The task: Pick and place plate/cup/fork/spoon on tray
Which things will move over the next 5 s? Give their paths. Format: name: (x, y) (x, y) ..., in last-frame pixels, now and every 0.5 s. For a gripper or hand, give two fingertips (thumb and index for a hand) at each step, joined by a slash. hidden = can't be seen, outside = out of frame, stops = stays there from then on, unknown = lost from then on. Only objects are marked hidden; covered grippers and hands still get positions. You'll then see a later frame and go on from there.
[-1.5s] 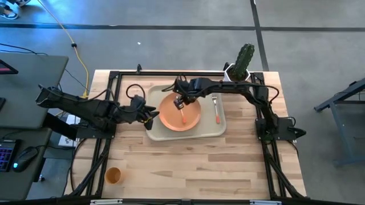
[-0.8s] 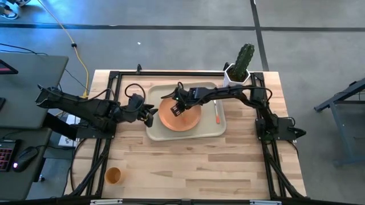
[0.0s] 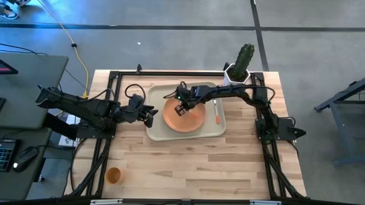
orange-handled spoon: (187, 106) (195, 106) (202, 106) (210, 106) stops
orange cup: (114, 175) (114, 175) (114, 175) (114, 175) (114, 175) (114, 175) (114, 175) (114, 175) (114, 175) (117, 173) (135, 159)
robot's left gripper: (154, 107)/(158, 110) (154, 108)/(158, 111) (154, 108)/(157, 111) (154, 113)/(157, 116) (150, 127)/(153, 130) (148, 137)/(149, 140) (142, 143)/(142, 146) (129, 149)/(129, 154) (117, 160)/(117, 166) (114, 163)/(113, 170) (128, 161)/(128, 162)
robot's right gripper: (185, 107)/(185, 107) (203, 92)/(203, 92) (211, 101)/(211, 101) (209, 105)/(210, 105) (203, 104)/(208, 104) (200, 102)/(205, 101) (197, 102)/(201, 101) (196, 108)/(199, 106) (195, 111)/(199, 109) stops

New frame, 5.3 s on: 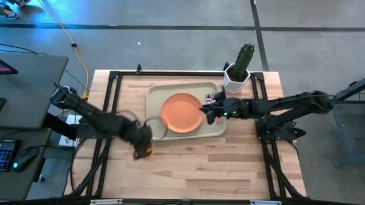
orange-handled spoon: (210, 108) (210, 108) (210, 108) (210, 108) (210, 108) (210, 108) (210, 108) (210, 109) (211, 114) (213, 121) (213, 123)
orange-handled fork: (216, 108) (216, 108) (216, 108) (216, 108) (216, 108) (216, 108) (216, 108) (216, 109) (217, 114) (218, 122) (218, 124)
orange plate: (182, 113) (182, 113) (182, 113) (182, 113) (182, 113) (182, 113) (182, 113) (182, 114) (182, 120) (183, 127) (183, 128)
orange cup: (145, 150) (150, 126) (155, 102) (158, 93) (159, 93) (160, 93) (160, 93) (159, 94) (159, 100) (160, 105) (160, 106)
pale green tray: (185, 111) (185, 111) (185, 111) (185, 111) (185, 111) (185, 111) (185, 111) (185, 112) (185, 118) (185, 125) (185, 126)
robot's left gripper: (144, 145)/(144, 145) (157, 105)/(157, 105) (154, 87)/(154, 87) (157, 87)/(157, 87) (158, 81)/(159, 84) (149, 84)/(151, 87) (141, 103)/(144, 105) (145, 109)/(148, 111) (146, 122)/(149, 124) (146, 129)/(149, 131) (144, 124)/(146, 126)
robot's right gripper: (199, 109)/(201, 107) (210, 96)/(212, 93) (211, 75)/(214, 73) (217, 73)/(220, 71) (216, 73)/(219, 71) (224, 103)/(226, 102) (219, 106)/(223, 105) (218, 111)/(223, 110) (217, 121)/(221, 120) (218, 131)/(222, 130) (221, 126)/(229, 124)

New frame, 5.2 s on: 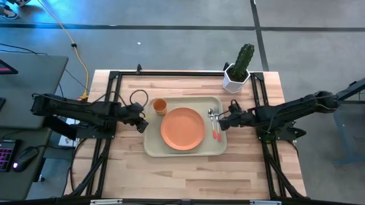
robot's left gripper: (145, 122)/(148, 124) (150, 97)/(150, 99) (141, 89)/(141, 89) (148, 96)/(148, 96) (145, 101)/(145, 101) (146, 103)/(146, 103) (146, 107)/(146, 107) (145, 117)/(145, 117) (142, 119)/(142, 119) (144, 120)/(144, 120) (145, 118)/(145, 118)
robot's right gripper: (219, 122)/(226, 119) (215, 111)/(216, 103) (244, 99)/(244, 98) (239, 114)/(239, 114) (243, 108)/(243, 108) (236, 115)/(236, 115) (233, 117)/(233, 117) stops

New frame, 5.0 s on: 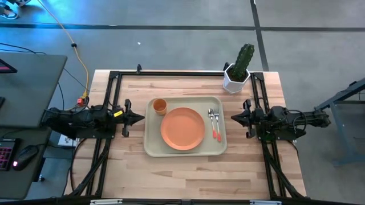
human hand: outside outside outside outside (4, 164)/(25, 158) (11, 160)/(26, 148) stops

